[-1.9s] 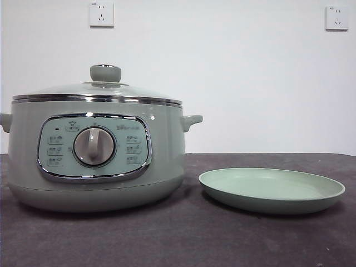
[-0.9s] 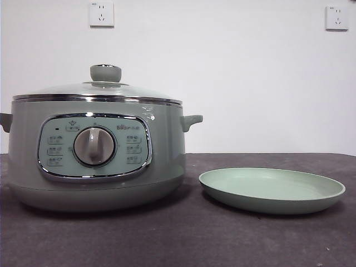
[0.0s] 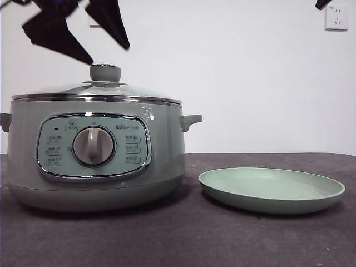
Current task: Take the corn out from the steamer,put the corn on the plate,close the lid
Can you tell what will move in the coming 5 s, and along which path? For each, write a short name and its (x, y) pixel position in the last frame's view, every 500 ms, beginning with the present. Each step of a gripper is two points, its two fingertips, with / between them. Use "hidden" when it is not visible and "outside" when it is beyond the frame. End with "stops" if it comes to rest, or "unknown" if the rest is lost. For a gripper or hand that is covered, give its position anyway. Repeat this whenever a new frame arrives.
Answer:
glass lid with gray knob: (98, 89) (98, 88) (74, 24) hidden hidden hidden (55, 0) (53, 0) (51, 1) (51, 5) (60, 15)
yellow corn cob: hidden hidden hidden hidden hidden (135, 65) (268, 63) (308, 128) (292, 168) (282, 182) (281, 183)
left gripper: (92, 63)/(128, 48) (96, 74)/(120, 72) outside outside outside outside outside outside outside outside outside
right gripper: (303, 0)/(318, 8) (302, 0)/(317, 8) (253, 4)/(285, 36) (149, 35)/(192, 67) (98, 103)/(134, 118) (113, 96)/(136, 92) (253, 70)/(271, 56) (291, 133)/(310, 121) (276, 171)/(297, 162) (265, 184)/(291, 176) (264, 154)/(295, 151)

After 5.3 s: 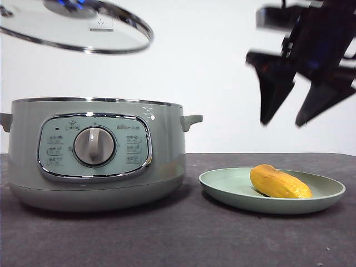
glass lid with gray knob: (70, 23) (93, 65) (101, 87) (100, 90) stops
left gripper: outside (92, 43)/(117, 44) (99, 72)/(124, 71) (97, 77)/(123, 74) (88, 62)/(120, 56) (73, 32)/(110, 19) outside (4, 36)/(2, 0) outside outside outside
right gripper: (264, 123)/(299, 125) (279, 84)/(315, 89) (295, 82)/(331, 86) (299, 83)/(335, 86) (301, 85)/(337, 88) (312, 72)/(348, 76) (323, 47)/(355, 54) (328, 53)/(355, 58) stops

